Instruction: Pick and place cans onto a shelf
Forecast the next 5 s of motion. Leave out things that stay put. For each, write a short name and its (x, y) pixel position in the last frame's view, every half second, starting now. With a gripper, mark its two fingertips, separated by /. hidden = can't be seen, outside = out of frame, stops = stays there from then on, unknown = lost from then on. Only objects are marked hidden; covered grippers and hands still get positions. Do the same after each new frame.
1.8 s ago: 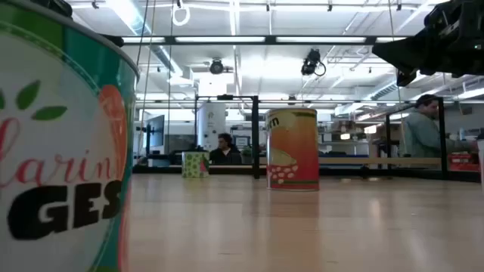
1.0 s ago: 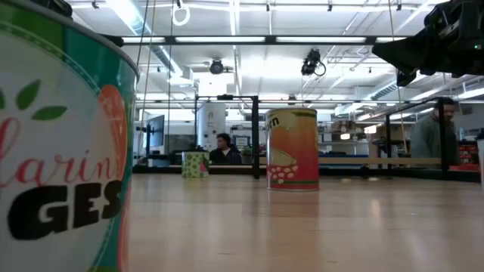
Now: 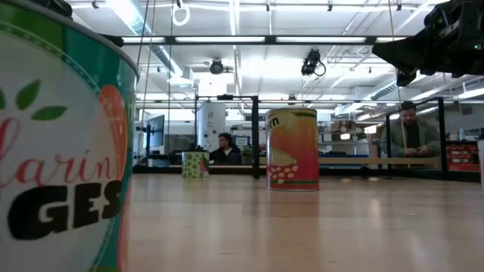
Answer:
red and yellow corn can: (293, 150) (293, 150) (293, 150) (293, 150) (293, 150) (293, 150) (293, 150) (294, 149) (293, 144) (289, 135) (283, 132)
robot's right gripper: (372, 52)/(371, 53) (366, 65)/(366, 66) (372, 36)/(372, 37) (334, 42)/(334, 42) (295, 33)/(293, 36) (285, 59)/(271, 73) (283, 108)/(273, 116) (297, 133)/(288, 140) (318, 99)/(292, 105) (304, 106)/(286, 104) (291, 126)/(276, 125)

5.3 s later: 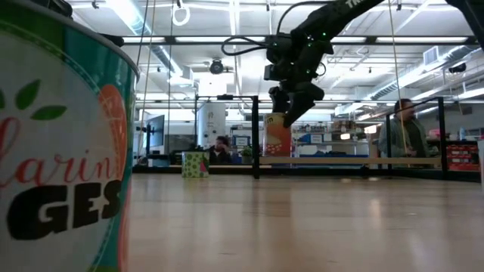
robot's left gripper: (123, 42)/(123, 42) (123, 42)/(123, 42) (127, 37)/(127, 37) outside outside outside outside outside outside outside outside
robot's right gripper: (285, 126)/(272, 123) (284, 105)/(274, 102) (290, 10)/(289, 29) outside/(304, 1) outside/(298, 18) (283, 3)/(297, 24) (284, 5)/(296, 24) (283, 3)/(296, 25) (282, 8)/(296, 29) stops

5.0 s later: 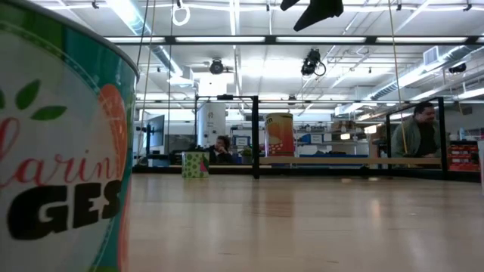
red and yellow corn can: hidden (164, 105) (185, 107) (201, 131) (200, 146) (200, 148) (200, 148) (200, 148) (206, 132) (236, 70) (292, 79)
robot's left gripper: outside (108, 131)/(69, 127) (176, 99)/(171, 89) (180, 136)/(173, 137) (189, 136)/(184, 135) (150, 95)/(137, 87) (106, 28)/(99, 5) (112, 16)/outside (121, 14)/outside (129, 9)/outside (140, 10)/outside
robot's right gripper: (283, 11)/(296, 30) (284, 8)/(295, 30) (301, 4)/(300, 28) (316, 56)/(291, 73) (315, 51)/(288, 68) (265, 21)/(251, 46) (199, 82)/(209, 91) (182, 113)/(196, 122) (196, 128)/(205, 134) (239, 36)/(248, 47) (280, 73)/(296, 78)

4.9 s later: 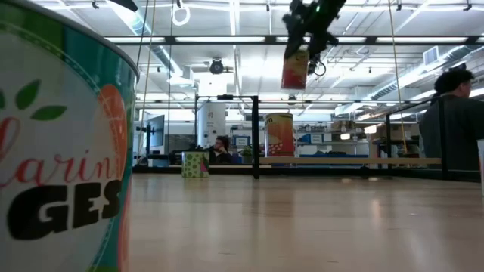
red and yellow corn can: (296, 70) (277, 119) hidden hidden hidden hidden hidden hidden hidden hidden hidden
robot's right gripper: (285, 60)/(300, 64) (265, 109)/(279, 114) (266, 117)/(276, 121) (265, 120)/(275, 124) (276, 65)/(287, 74) outside outside outside outside outside outside

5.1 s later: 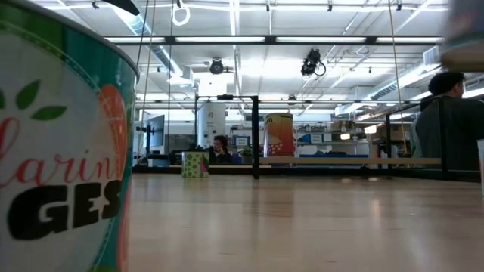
peaches can: (472, 27) (378, 85) (359, 114) (354, 140) (352, 139) stops
robot's left gripper: (139, 13)/outside (139, 13)/outside (139, 13)/outside (139, 13)/outside (139, 13)/outside (139, 13)/outside (150, 3)/outside outside (67, 74)/(98, 70) (64, 123)/(98, 126) (63, 123)/(97, 126)
robot's right gripper: outside/(472, 22) (367, 77)/(381, 82) (349, 110)/(369, 111) (341, 133)/(361, 135) (340, 134)/(363, 135) (338, 105)/(360, 107) (326, 33)/(341, 50) outside/(331, 12) outside outside/(356, 4) outside/(336, 21)

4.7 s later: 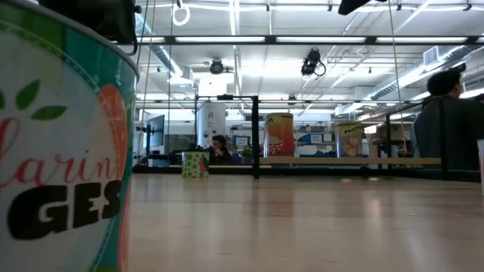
peaches can: hidden hidden hidden (130, 149) (142, 149) (176, 149) (243, 148) (309, 147) stops
robot's left gripper: (66, 123)/(101, 125) (48, 120)/(79, 126) (102, 126)/(108, 125) (107, 126)/(119, 124) (130, 130)/(137, 129) (174, 104)/(174, 104) (265, 102)/(265, 102) (283, 118)/(287, 116) (238, 104)/(261, 90) (183, 54)/(200, 45) (172, 45)/(187, 37)
robot's right gripper: outside/(342, 16) outside/(333, 22) outside/(333, 22) outside/(330, 26) outside/(329, 33) outside/(350, 8) outside/(362, 27) (433, 30)/(398, 64) (375, 84)/(359, 107) (322, 89)/(310, 105) (301, 116)/(293, 124)

